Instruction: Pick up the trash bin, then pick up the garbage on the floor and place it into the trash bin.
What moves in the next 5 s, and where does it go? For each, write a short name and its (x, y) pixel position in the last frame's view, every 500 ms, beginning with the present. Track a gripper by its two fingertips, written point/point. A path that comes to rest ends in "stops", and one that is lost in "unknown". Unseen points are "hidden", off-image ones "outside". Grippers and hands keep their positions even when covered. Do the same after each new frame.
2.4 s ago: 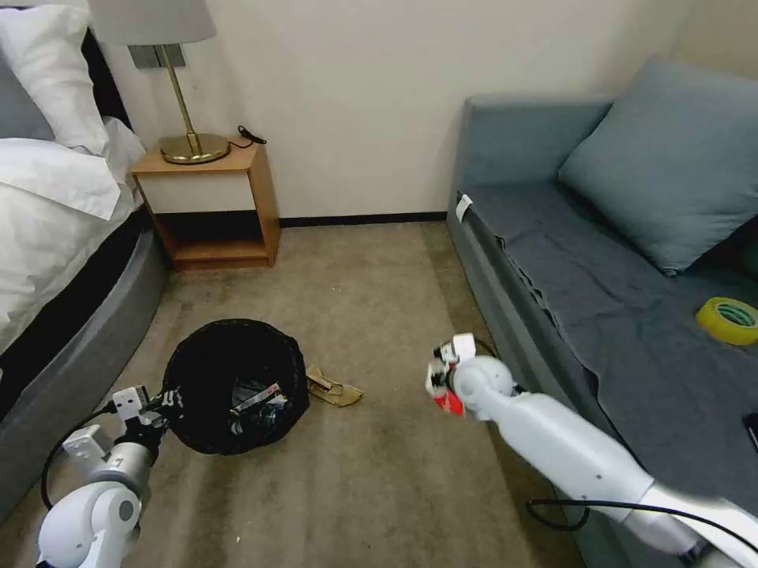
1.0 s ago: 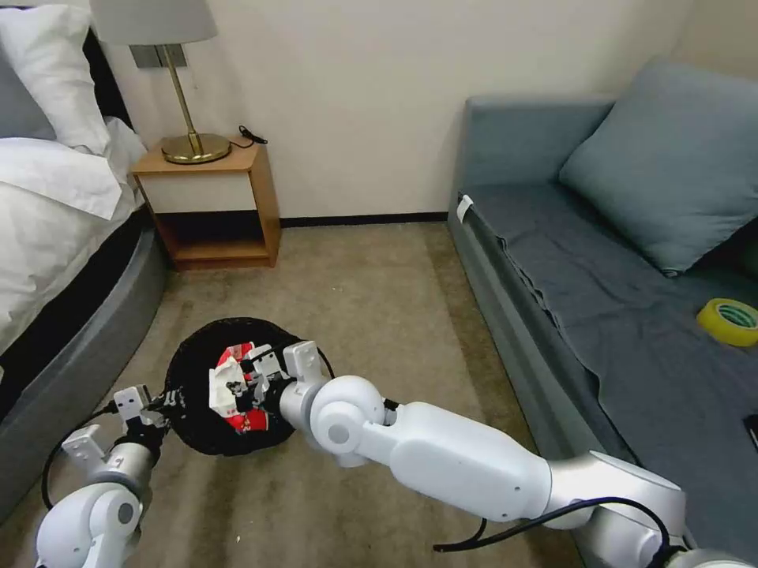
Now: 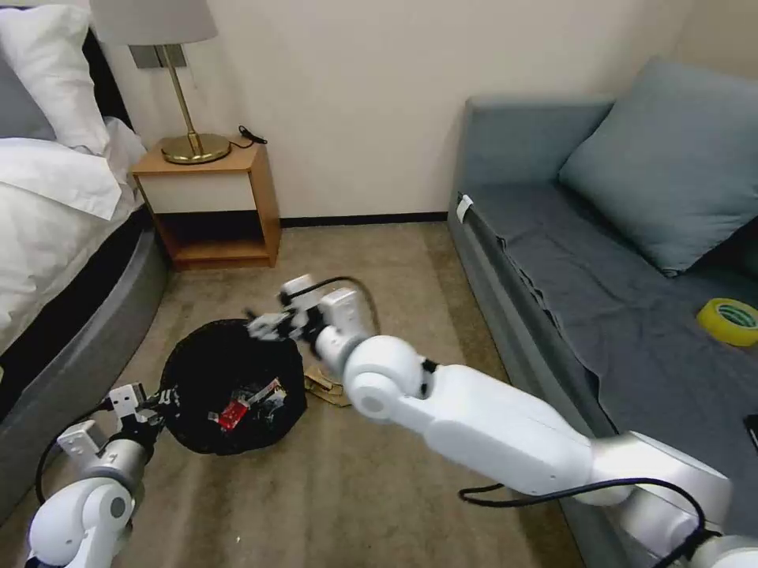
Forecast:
trash bin with black liner: (233, 386) (233, 383) (239, 383) (243, 382) (248, 384) (239, 381) (232, 380) (228, 381) (223, 381) (217, 382) (207, 381)
red and white wrapper: (230, 414) (229, 413) (237, 412) (239, 411) (244, 412) (235, 410) (230, 410) (225, 411) (221, 412) (216, 413) (207, 411)
brown cardboard scrap: (332, 387) (332, 387) (332, 387) (332, 387) (332, 387) (332, 387) (331, 388) (330, 393) (329, 400) (328, 419) (326, 436)
robot's left gripper: (177, 381)/(178, 380) (176, 377)/(178, 377) (183, 378)/(185, 378) (185, 379)/(187, 378) (193, 380)/(195, 379) (181, 378)/(183, 377) (174, 376)/(176, 375) (167, 378)/(169, 377) (163, 381)/(165, 380) (159, 382)/(161, 382) (148, 381)/(150, 380)
robot's right gripper: (303, 287)/(253, 309) (414, 272)/(367, 294) (476, 297)/(425, 318) (491, 329)/(438, 351) (503, 329)/(450, 352) (490, 334)/(439, 359) (479, 341)/(430, 366) (473, 342)/(424, 367) (470, 341)/(422, 367) (458, 343)/(411, 370) (438, 342)/(394, 369)

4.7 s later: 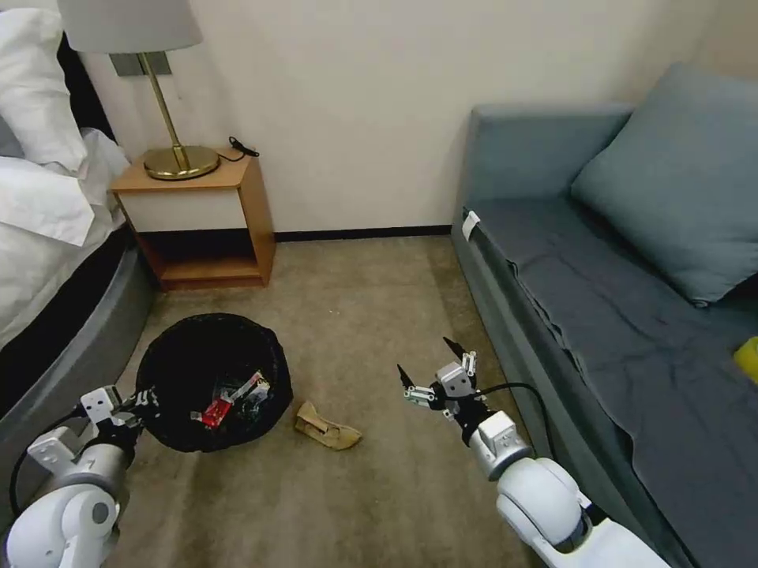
trash bin with black liner: (214, 382) (203, 380) (199, 382) (196, 382) (193, 383) (190, 383) (187, 384) (186, 385) (185, 383) (205, 387) (222, 382)
red and white wrapper: (213, 412) (203, 411) (199, 413) (196, 413) (193, 413) (191, 414) (189, 414) (187, 414) (187, 413) (205, 417) (221, 412)
brown cardboard scrap: (326, 427) (327, 443) (327, 443) (327, 443) (327, 443) (327, 443) (327, 443) (326, 443) (348, 411) (361, 310) (258, 284)
robot's left gripper: (154, 382)/(156, 381) (143, 380)/(144, 379) (139, 381)/(141, 380) (135, 381)/(136, 380) (133, 383)/(135, 382) (126, 386)/(128, 385) (125, 385)/(127, 384) (124, 384)/(126, 383) (123, 383)/(125, 382) (145, 385)/(146, 384) (166, 378)/(167, 377)
robot's right gripper: (448, 342)/(402, 368) (428, 345)/(384, 373) (355, 376)/(315, 402) (338, 424)/(297, 443) (349, 442)/(308, 454) (353, 443)/(314, 456) (358, 447)/(327, 459) (348, 451)/(338, 455) (351, 428)/(351, 428) (362, 331)/(361, 331) (263, 294)/(263, 294)

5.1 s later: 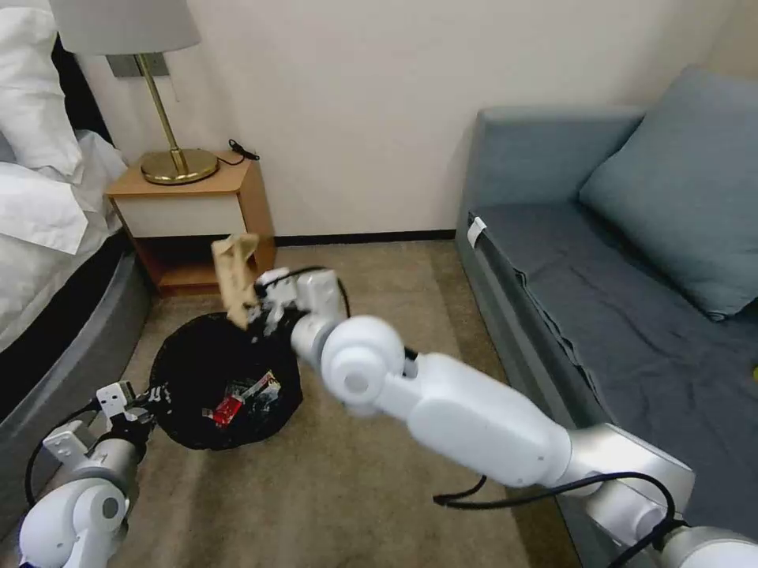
trash bin with black liner: (225, 381) (225, 382) (225, 383) (227, 387) (237, 403) (246, 415) stops
red and white wrapper: (224, 411) (226, 412) (227, 414) (231, 417) (244, 427) (254, 435) (255, 434) (255, 434) hidden hidden hidden
brown cardboard scrap: (237, 279) (228, 327) (218, 376) (213, 416) (226, 427) (237, 435) stops
robot's left gripper: (167, 378)/(169, 377) (170, 377)/(172, 376) (166, 379)/(168, 378) (172, 394)/(174, 393) (183, 420)/(184, 419) (183, 423)/(200, 409) (163, 398)/(203, 375) (188, 365)/(240, 355) (207, 406)/(262, 400) (201, 402)/(261, 398) (204, 397)/(265, 395)
robot's right gripper: (248, 309)/(248, 309) (230, 390)/(230, 390) (235, 395)/(217, 406) (275, 348)/(227, 371) (322, 332)/(270, 350) (368, 340)/(318, 355) (455, 307)/(402, 322) (528, 334)/(468, 341) (551, 354)/(487, 357) (559, 359)/(494, 361) (564, 364)/(498, 367)

